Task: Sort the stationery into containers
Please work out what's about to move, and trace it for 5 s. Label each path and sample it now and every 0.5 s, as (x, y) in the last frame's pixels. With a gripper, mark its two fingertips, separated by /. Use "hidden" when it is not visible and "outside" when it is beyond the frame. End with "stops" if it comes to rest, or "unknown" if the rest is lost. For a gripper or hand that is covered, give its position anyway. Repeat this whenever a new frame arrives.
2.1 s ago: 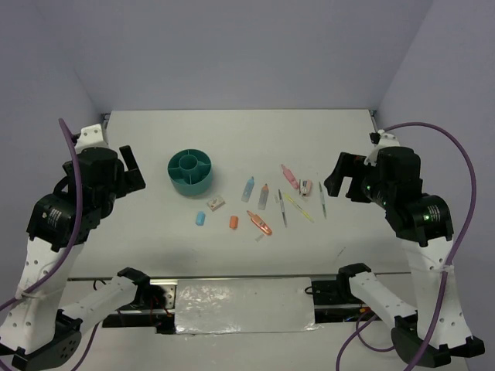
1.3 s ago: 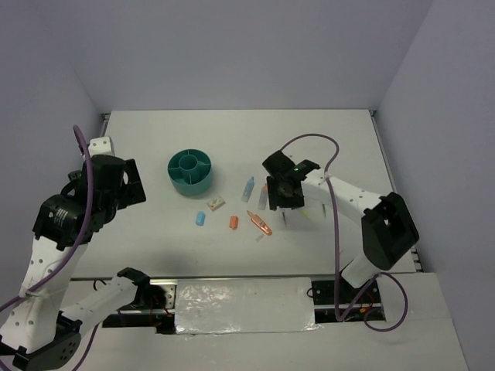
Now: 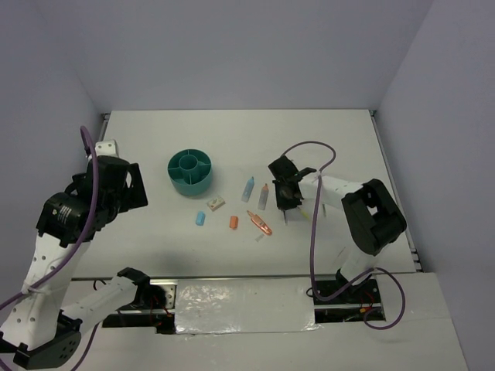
blue-grey pen: (282, 206) (303, 193) (324, 185) (332, 195) (327, 200) (324, 201) (323, 201) (311, 199) (290, 197) (260, 198) (234, 197)
clear pen cap: hidden hidden (277, 199) (277, 199) hidden (277, 199) (277, 199) (271, 188) (258, 163) (235, 151) (226, 155)
robot's left gripper: (105, 200)/(138, 193) (129, 185)/(160, 177) (246, 184)/(265, 181) (274, 193)/(287, 191) (274, 199)/(286, 197) (270, 193)/(280, 192) (275, 197)/(279, 196) (277, 200)/(279, 199) (261, 169)/(263, 168) (226, 146)/(227, 146) (225, 150)/(226, 150)
robot's right gripper: (285, 208)/(285, 208) (292, 182)/(293, 182) (327, 188)/(328, 188) (332, 201)/(333, 201) (328, 202)/(329, 202) (324, 203)/(325, 203) (323, 203)/(324, 203) (314, 204)/(315, 204) (292, 201)/(292, 201) (242, 212)/(242, 212) (234, 201)/(235, 200)

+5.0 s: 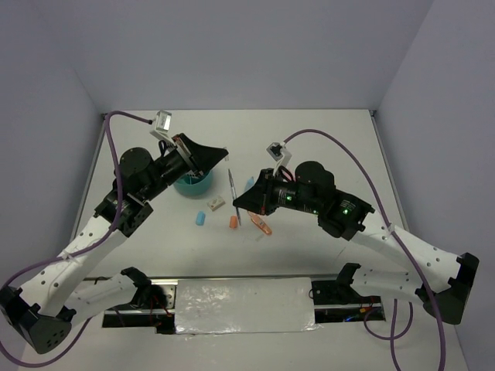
blue-grey pen: (234, 197) (235, 192) (235, 189) (237, 186) (235, 180) (230, 171) (230, 171) (230, 172) (229, 170) (230, 173) (227, 170)
clear pen cap: (226, 155) (227, 155) (230, 156) (231, 158) (228, 154) (222, 144) (221, 142) (221, 143) (220, 141) hidden hidden
robot's left gripper: (225, 150)/(226, 150) (226, 150)/(227, 150) (228, 152)/(230, 152) (231, 154)/(232, 154) (228, 151)/(229, 151) (225, 144)/(229, 144) (233, 147)/(235, 147) (234, 148)/(235, 149) (221, 136)/(234, 142) (224, 137)/(231, 139) (226, 140)/(227, 141)
robot's right gripper: (234, 201)/(235, 201) (234, 197)/(235, 197) (235, 195)/(235, 194) (237, 189)/(237, 189) (235, 183)/(235, 183) (230, 175)/(230, 175) (230, 174)/(230, 173) (219, 173)/(220, 172) stops

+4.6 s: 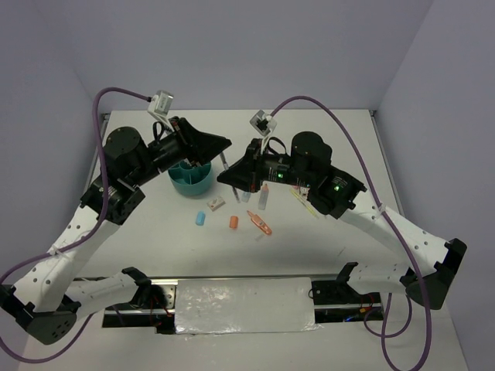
blue-grey pen: (230, 173) (227, 169) (224, 166) (217, 166) (188, 144) (184, 146) (186, 154) stops
robot's left gripper: (226, 138)/(230, 140) (225, 138)/(226, 139) (221, 135)/(222, 135) (216, 132)/(218, 132) (175, 113)/(177, 113) (183, 123)/(185, 123) (168, 133)/(193, 130) (162, 141)/(187, 136) (162, 178)/(187, 175) (165, 182)/(189, 181) (171, 181)/(195, 182)
robot's right gripper: (218, 176)/(219, 175) (216, 171)/(217, 170) (214, 171)/(215, 170) (231, 167)/(246, 151) (267, 192)/(285, 176) (268, 195)/(287, 180) (262, 190)/(282, 177) (280, 183)/(303, 182) (293, 196)/(310, 194) (300, 205)/(313, 204) (300, 205)/(310, 204)

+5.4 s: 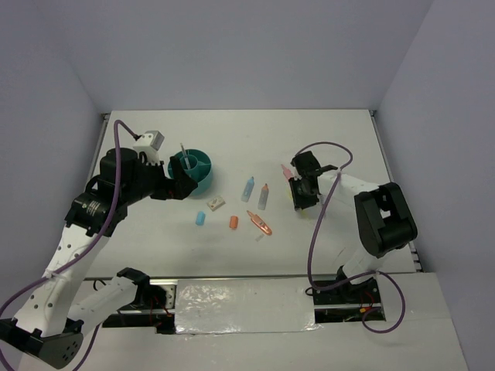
yellow pen: (297, 206) (288, 190) (318, 172) (348, 180) (345, 188) (335, 191) (333, 191) (333, 187) (333, 184) (335, 181) (317, 186)
robot's left gripper: (173, 181)/(196, 183) (173, 179)/(197, 179) (235, 190)/(259, 187) (293, 199)/(311, 194) (295, 201)/(307, 198) (298, 200)/(307, 198) (295, 198)/(302, 196) (295, 199)/(297, 198) (287, 207)/(290, 207) (282, 215)/(284, 215) (273, 211)/(273, 211)
robot's right gripper: (296, 209)/(301, 208) (281, 210)/(282, 210) (335, 163)/(336, 164) (348, 186)/(350, 187) (342, 191)/(343, 191) (333, 193)/(334, 194) (330, 193)/(332, 193) (331, 190)/(332, 190) (331, 185)/(333, 185) stops

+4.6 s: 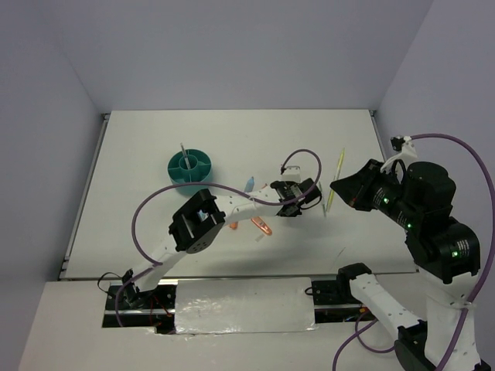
yellow pen: (336, 180) (313, 187) (287, 186) (260, 181) (238, 176) (236, 172) (235, 172) (235, 172) (236, 170) (236, 167) (234, 157)
clear pen cap: hidden (257, 169) (250, 161) (241, 150) (232, 141) (230, 136) (230, 132) (230, 132) (231, 134) (231, 135) (231, 127)
robot's left gripper: (283, 215)/(283, 215) (269, 206)/(269, 206) (235, 124)/(235, 124) (232, 137)/(232, 137) (230, 136)/(230, 136) (229, 134)/(229, 134) (227, 126)/(227, 126) (227, 126)/(227, 126) (228, 129)/(228, 129) (229, 132)/(229, 132) (229, 136)/(229, 136)
robot's right gripper: (332, 182)/(334, 182) (328, 184)/(329, 184) (259, 204)/(260, 204) (240, 183)/(241, 183) (237, 181)/(238, 181) (236, 175)/(237, 174) (235, 177)/(235, 176) (235, 176)/(236, 176) (235, 175)/(236, 175) (236, 175)/(237, 174) (234, 165)/(235, 164)

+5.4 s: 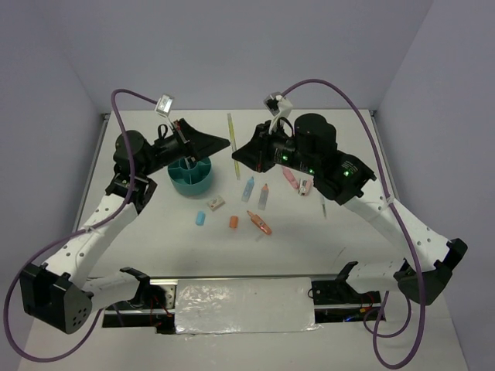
yellow pen: (234, 148) (235, 161) (232, 164) (230, 163) (229, 163) (228, 163) (222, 161) (197, 148) (180, 147) (184, 154) (186, 157)
clear pen cap: (230, 120) (228, 133) (224, 138) hidden hidden hidden hidden hidden hidden hidden hidden
robot's left gripper: (228, 141)/(228, 141) (219, 120)/(225, 127) (223, 116)/(229, 123) (229, 128)/(231, 131) (231, 131)/(232, 132) (233, 139)/(233, 140) (226, 131)/(227, 131) (193, 118)/(195, 118) (174, 121)/(176, 121) (172, 133)/(188, 131) (172, 133)/(197, 131)
robot's right gripper: (234, 154)/(235, 153) (234, 167)/(235, 166) (233, 173)/(234, 172) (230, 169)/(231, 168) (229, 166)/(230, 166) (229, 171)/(229, 170) (222, 162)/(231, 153) (261, 157)/(278, 146) (277, 178)/(294, 167) (276, 181)/(294, 170) (282, 177)/(303, 178)

